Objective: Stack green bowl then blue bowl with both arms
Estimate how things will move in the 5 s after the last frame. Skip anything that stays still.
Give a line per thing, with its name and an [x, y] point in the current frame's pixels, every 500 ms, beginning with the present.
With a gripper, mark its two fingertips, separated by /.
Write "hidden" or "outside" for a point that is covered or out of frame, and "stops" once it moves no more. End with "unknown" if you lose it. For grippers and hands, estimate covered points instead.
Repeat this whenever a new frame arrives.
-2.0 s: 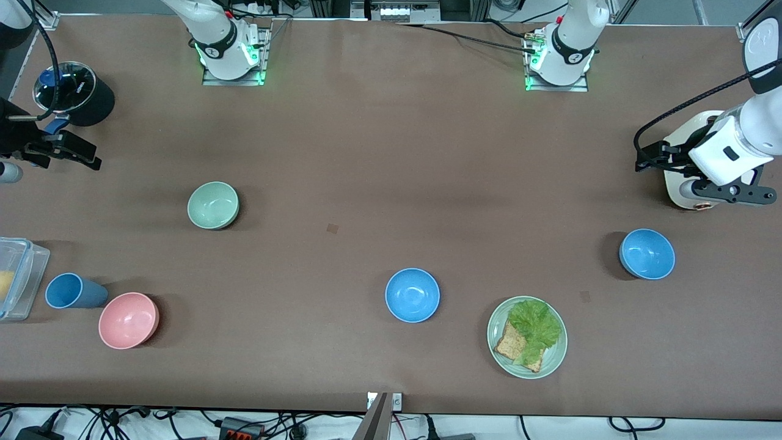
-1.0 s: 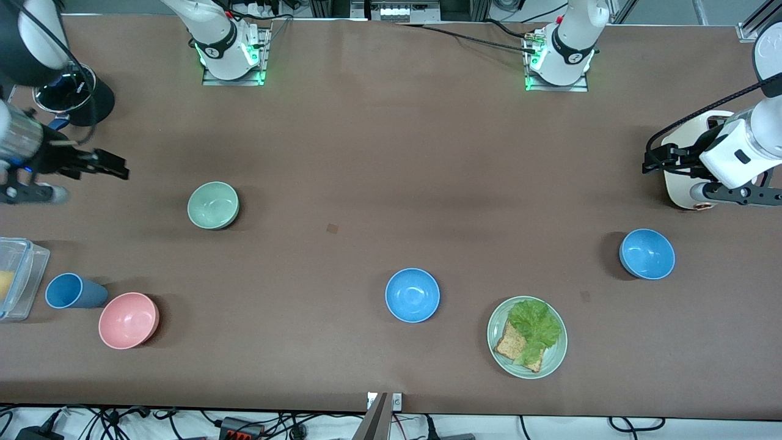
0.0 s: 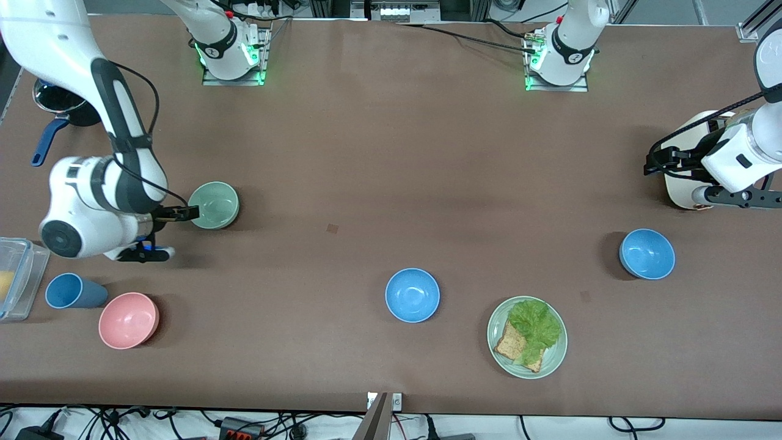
green bowl: [213, 205] [213, 205] [217, 204] [249, 202] [339, 188] [399, 174] [409, 170] stops
blue bowl: [646, 254] [646, 254] [646, 254] [646, 254] [646, 254] [646, 254] [642, 250] [634, 242] [613, 219] [576, 176] [511, 150]
robot's left gripper: [647, 171]/[690, 175] [649, 172]/[693, 175] [649, 180]/[691, 182] [652, 226]/[691, 225] [659, 254]/[694, 252] [653, 256]/[685, 256] [654, 257]/[679, 258] [661, 257]/[663, 257] [654, 227]/[656, 227] [625, 182]/[627, 182] [537, 149]/[539, 149]
robot's right gripper: [162, 209]/[195, 208] [178, 206]/[203, 206] [194, 203]/[195, 203] [219, 203]/[220, 203] [321, 184]/[323, 184] [374, 172]/[375, 172] [385, 167]/[390, 167] [348, 183]/[378, 185] [241, 206]/[279, 214] [149, 213]/[189, 223] [43, 204]/[90, 207]

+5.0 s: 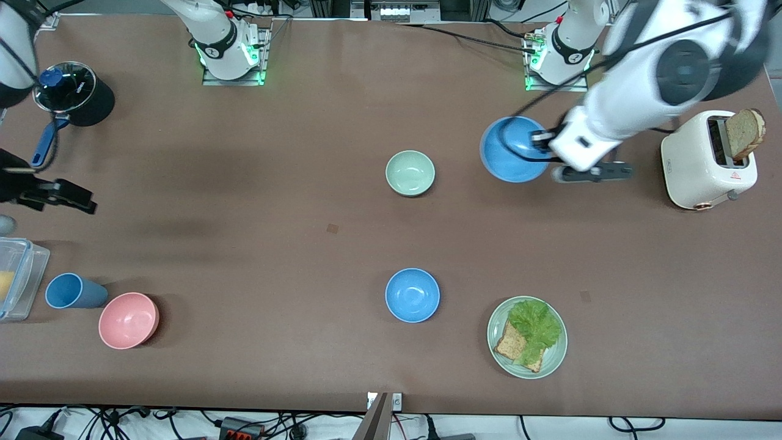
blue bowl: [514, 149] [457, 158] [424, 170] [418, 175] [412, 174] [411, 174] stops
robot's left gripper: [541, 149]/[543, 149] [473, 158]/[475, 158] [449, 172]/[451, 172] [443, 178]/[444, 178] [436, 177]/[438, 177] [433, 176]/[435, 176] [433, 175]/[434, 175] [433, 176]/[438, 176] [448, 180]/[461, 180] [486, 182]/[502, 182] [531, 193]/[549, 195]
robot's right gripper: [46, 206]/[92, 209] [31, 187]/[80, 190] [42, 173]/[89, 175] [53, 157]/[99, 159] [54, 159]/[100, 160] [54, 158]/[100, 159] stops

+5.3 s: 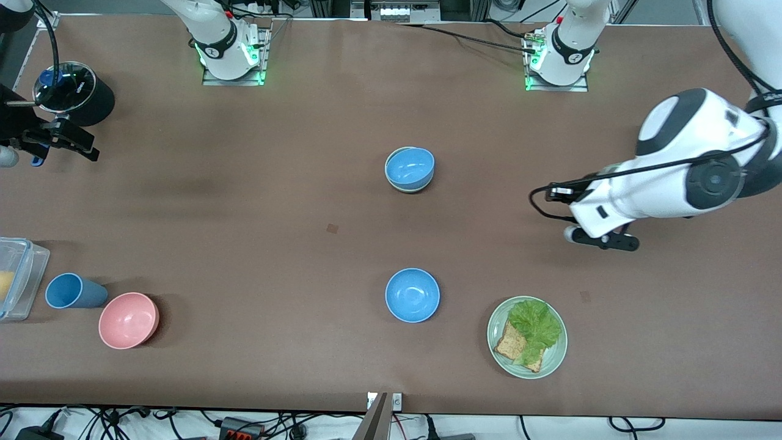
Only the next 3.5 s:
robot's left gripper: [548, 196]/[568, 200] [601, 208]/[622, 217] [619, 213]/[661, 223] [658, 196]/[706, 200] [664, 195]/[711, 199] [663, 190]/[711, 194] [662, 188]/[710, 195] unknown

